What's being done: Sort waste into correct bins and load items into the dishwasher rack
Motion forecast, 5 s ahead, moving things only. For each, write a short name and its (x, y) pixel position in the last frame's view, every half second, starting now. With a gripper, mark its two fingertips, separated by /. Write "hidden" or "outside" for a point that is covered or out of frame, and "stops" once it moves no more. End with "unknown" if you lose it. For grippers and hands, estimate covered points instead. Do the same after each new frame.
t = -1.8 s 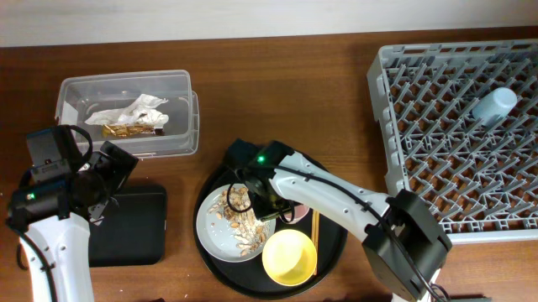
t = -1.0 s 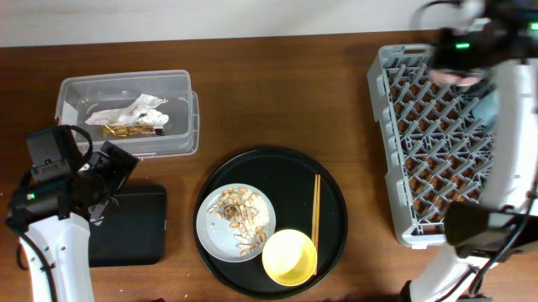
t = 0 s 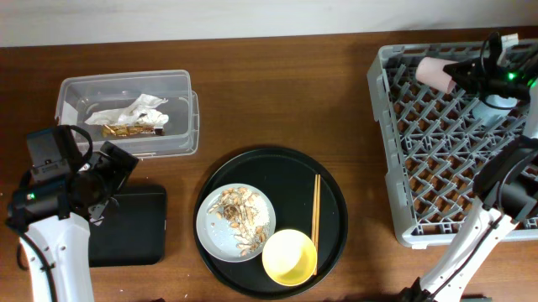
pink cup: (436, 75) (448, 86) (441, 71) (437, 78) (447, 89) (452, 106) stops
robot's right gripper: (445, 71)/(445, 71) (454, 78)/(454, 78) (454, 65)/(454, 65) (446, 75)/(446, 75) (464, 91)/(461, 95) (487, 79)/(486, 84) (444, 70)/(449, 75) (360, 109)/(369, 109) (304, 172)/(344, 163) (312, 193)/(327, 192) (320, 197)/(325, 197)

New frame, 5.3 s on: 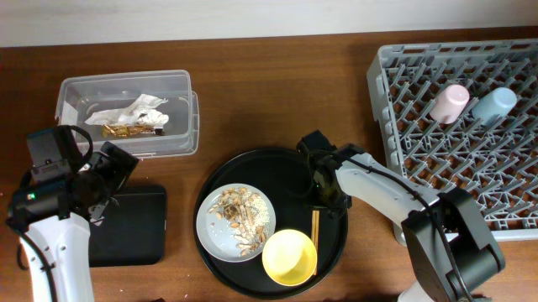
wooden chopstick: (317, 225) (319, 225) (333, 196) (399, 113) (421, 93) (410, 108) (399, 122) stops
wooden chopstick: (314, 224) (314, 224) (314, 224) (314, 224) (314, 224) (314, 224) (314, 224) (314, 224) (314, 224) (317, 228) (360, 171)
robot's right gripper: (318, 206)/(323, 206) (320, 208)/(321, 208) (322, 173)/(322, 173) (413, 91)/(414, 91) (414, 81)/(415, 81) (387, 100)/(413, 100) (338, 141)/(356, 141) (303, 191)/(318, 191) (312, 213)/(325, 214) (318, 217)/(321, 217) (337, 178)/(337, 178)

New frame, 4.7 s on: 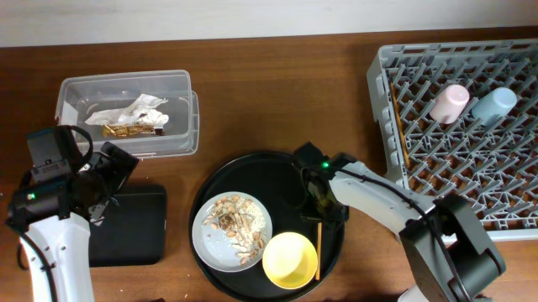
wooden chopstick: (319, 230) (388, 133) (443, 96) (417, 108) (400, 115) stops
robot's right gripper: (320, 219)/(320, 219) (386, 122)/(387, 122) (439, 84)/(440, 84) (414, 97)/(418, 97) (400, 105)/(410, 106) (388, 101)/(400, 103) (366, 118)/(377, 121) (272, 210)/(303, 195) (260, 263)/(298, 236) (252, 253)/(293, 232) (253, 262)/(293, 246)

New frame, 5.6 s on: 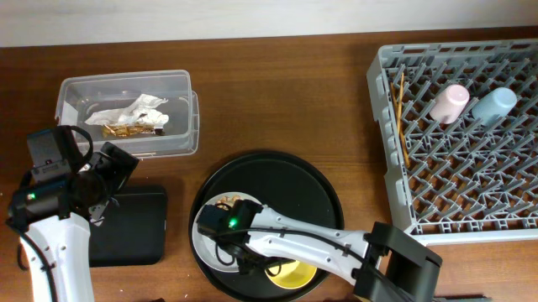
yellow bowl: (290, 260) (296, 259) (303, 250) (365, 179) (461, 105) (494, 103) (489, 119) (488, 123) (490, 123) (490, 139) (490, 146)
robot's right gripper: (256, 264)/(285, 256) (267, 264)/(281, 261) (277, 259)/(278, 258) (328, 182)/(328, 182) (470, 97)/(470, 97) (507, 108)/(507, 108) (504, 113)/(504, 113) (498, 119)/(498, 119) (496, 123)/(492, 134) (517, 116)/(518, 132) (516, 126)/(516, 126)

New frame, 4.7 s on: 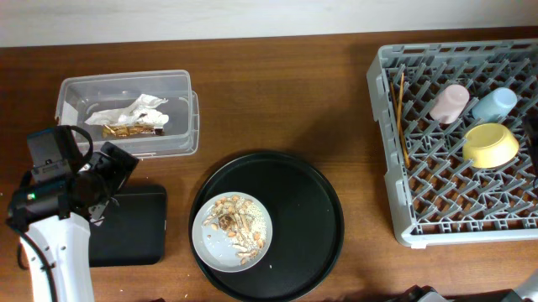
yellow bowl: (490, 145) (489, 146) (489, 147) (500, 139) (482, 157) (479, 156) stops
robot's right gripper: (527, 120)/(531, 140) (487, 125)/(487, 125) (498, 148)/(498, 148) (528, 149)/(528, 149) outside (514, 141)/(514, 141) (504, 147)/(504, 147) (488, 140)/(488, 140) (477, 135)/(478, 135) (387, 114)/(421, 129) (354, 134)/(397, 136)

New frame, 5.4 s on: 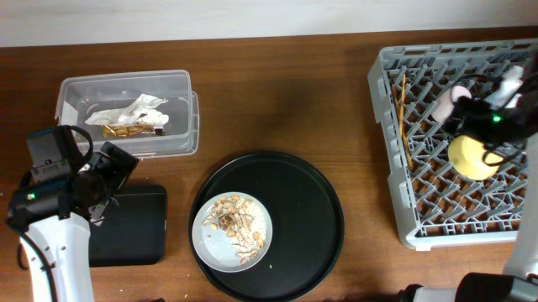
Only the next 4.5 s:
robot's left gripper: (107, 200)/(130, 159) (184, 176)/(214, 154) (255, 176)/(300, 179) (250, 206)/(294, 208) (248, 216)/(291, 212) (248, 217)/(286, 211) (259, 220)/(287, 216) (266, 228)/(283, 226) (273, 228)/(275, 228) (268, 227)/(268, 227)
robot's right gripper: (446, 124)/(490, 145) (463, 127)/(506, 150) stops

